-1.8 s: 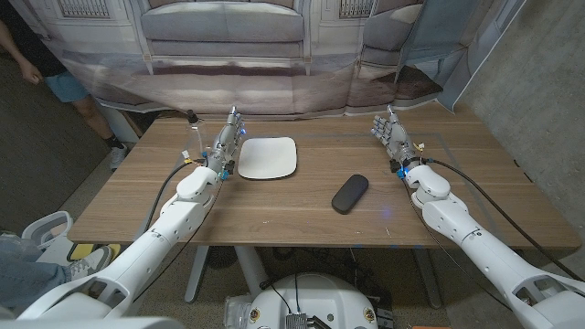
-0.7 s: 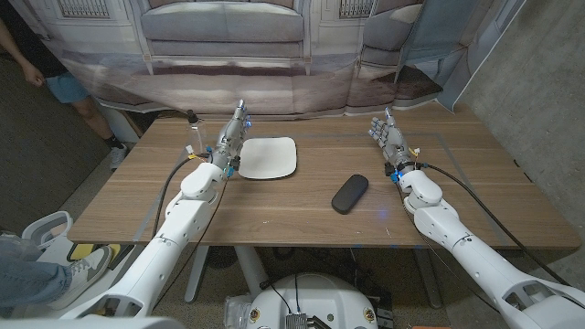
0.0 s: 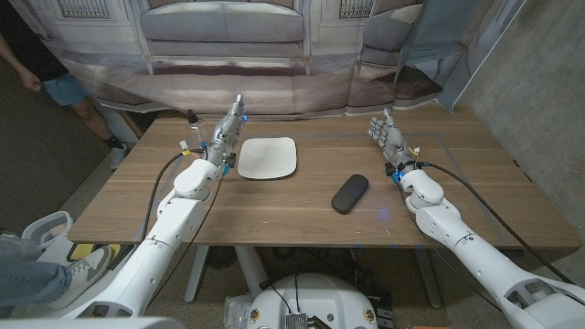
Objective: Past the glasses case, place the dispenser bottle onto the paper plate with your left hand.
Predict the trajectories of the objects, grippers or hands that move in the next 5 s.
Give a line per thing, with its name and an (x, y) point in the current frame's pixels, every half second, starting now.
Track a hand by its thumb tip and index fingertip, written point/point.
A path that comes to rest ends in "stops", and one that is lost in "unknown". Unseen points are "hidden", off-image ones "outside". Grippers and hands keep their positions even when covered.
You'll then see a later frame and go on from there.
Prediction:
left robot hand: (239, 93)/(245, 109) (237, 90)/(241, 105) (234, 88)/(238, 103) (231, 87)/(236, 101) (226, 87)/(230, 101) (220, 85)/(224, 99) (213, 82)/(218, 96) (205, 80)/(210, 94) (197, 78)/(202, 93) (190, 78)/(196, 92) (180, 77)/(186, 91)
human hand on the left: (41, 85)/(37, 90) (42, 86)/(38, 92) (39, 90)/(35, 96) (31, 96)/(27, 101) (28, 98)/(24, 104) (26, 97)/(21, 104) (15, 104)/(11, 110) (18, 105)/(12, 111) (26, 89)/(12, 89) (31, 61)/(6, 50) (31, 61)/(5, 49)

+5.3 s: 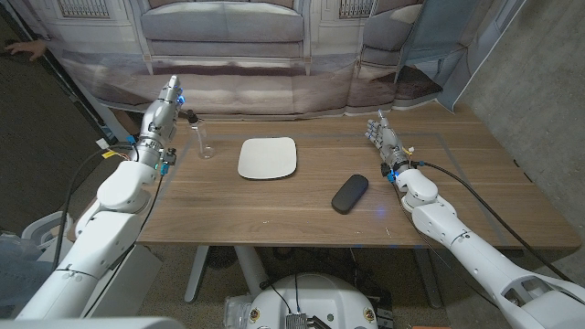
left robot hand: (175, 76)/(181, 90) (165, 75)/(171, 90) (158, 76)/(165, 91) (160, 80)/(167, 95) (163, 83)/(168, 98) (165, 86)/(169, 101) (165, 89)/(165, 102) (164, 92)/(162, 102) (163, 94)/(160, 101) (165, 96)/(158, 99) (166, 99)/(158, 100)
right robot hand: (379, 111)/(369, 121) (377, 111)/(367, 121) (375, 110)/(366, 121) (375, 110)/(366, 120) (376, 110)/(366, 120) (375, 109)/(366, 119) (372, 107)/(362, 119) (369, 107)/(360, 118) stops
human hand on the left: (30, 60)/(5, 48) (28, 58)/(5, 46) (28, 57)/(7, 47) (23, 55)/(7, 47) (18, 53)/(7, 48) outside outside outside outside outside outside

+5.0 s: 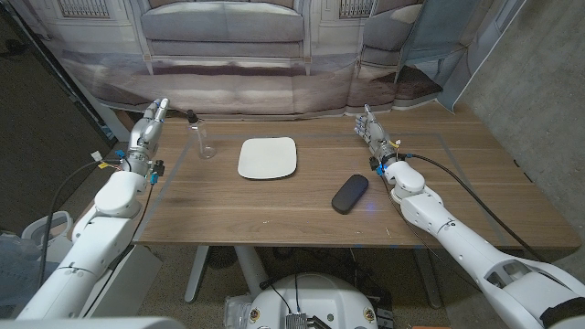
left robot hand: (166, 99)/(158, 100) (171, 102)/(158, 102) (176, 107)/(159, 104) (182, 109)/(161, 105) (186, 111)/(162, 106) (190, 114)/(164, 107) (193, 116)/(166, 109) (196, 118)/(168, 111) (197, 119)/(170, 112) stops
human hand on the left: outside outside (41, 83)/(38, 89) (39, 99)/(37, 105) (27, 107)/(27, 113) stops

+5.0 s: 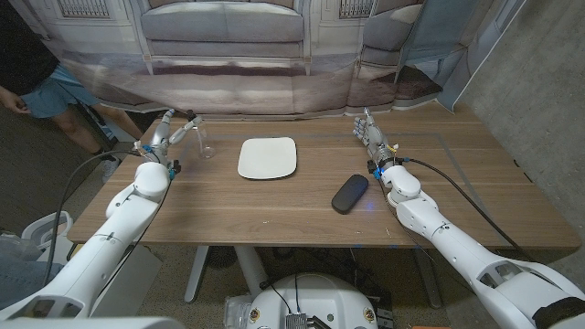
left robot hand: (201, 118)/(174, 110) (205, 119)/(178, 111) (208, 120)/(182, 111) (210, 120)/(184, 112) (210, 120)/(186, 113) (211, 120)/(189, 113) (210, 121)/(193, 115) (207, 125)/(197, 117) stops

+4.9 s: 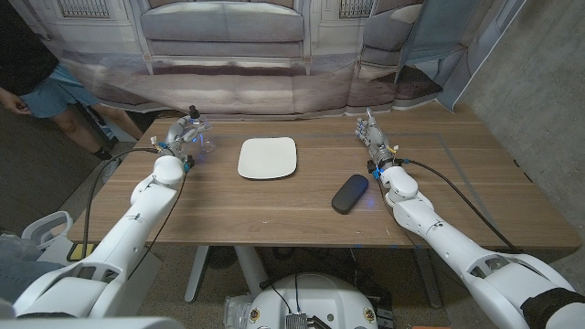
clear dispenser bottle with black cap: (202, 131) (201, 131) (203, 131) (202, 131) (201, 129) (201, 126) (202, 122) (205, 117) (210, 114) (216, 112) (219, 111)
left robot hand: (206, 127)/(201, 117) (204, 127)/(201, 117) (205, 127)/(202, 117) (204, 127)/(202, 117) (203, 126)/(201, 116) (202, 124)/(201, 113) (202, 121)/(202, 110) (205, 117)/(204, 106) (210, 114)/(209, 103) (215, 112)/(214, 101) (218, 111)/(218, 100)

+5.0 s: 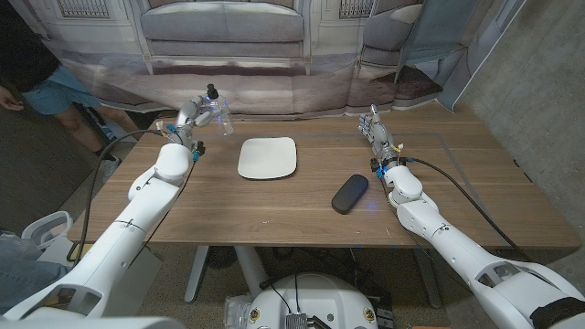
clear dispenser bottle with black cap: (219, 111) (224, 111) (231, 113) (236, 116) (240, 118) (245, 121) (250, 125) (256, 128) (258, 132) (260, 135) (262, 137)
left robot hand: (218, 111)/(218, 100) (222, 112)/(223, 100) (226, 114)/(229, 102) (230, 118)/(234, 104) (233, 120)/(236, 106) (238, 123)/(241, 108) (243, 125)/(246, 110) (248, 127)/(251, 113) (251, 131)/(254, 116) (254, 135)/(256, 120) (255, 136)/(258, 122)
human hand on the left: (23, 104)/(22, 110) (22, 104)/(21, 110) (23, 104)/(22, 110) (23, 104)/(22, 110) (21, 104)/(21, 110) (20, 104)/(19, 109) (19, 103)/(18, 109) (18, 102)/(18, 108) (18, 102)/(17, 108) (18, 102)/(17, 107) (11, 95)/(10, 100)

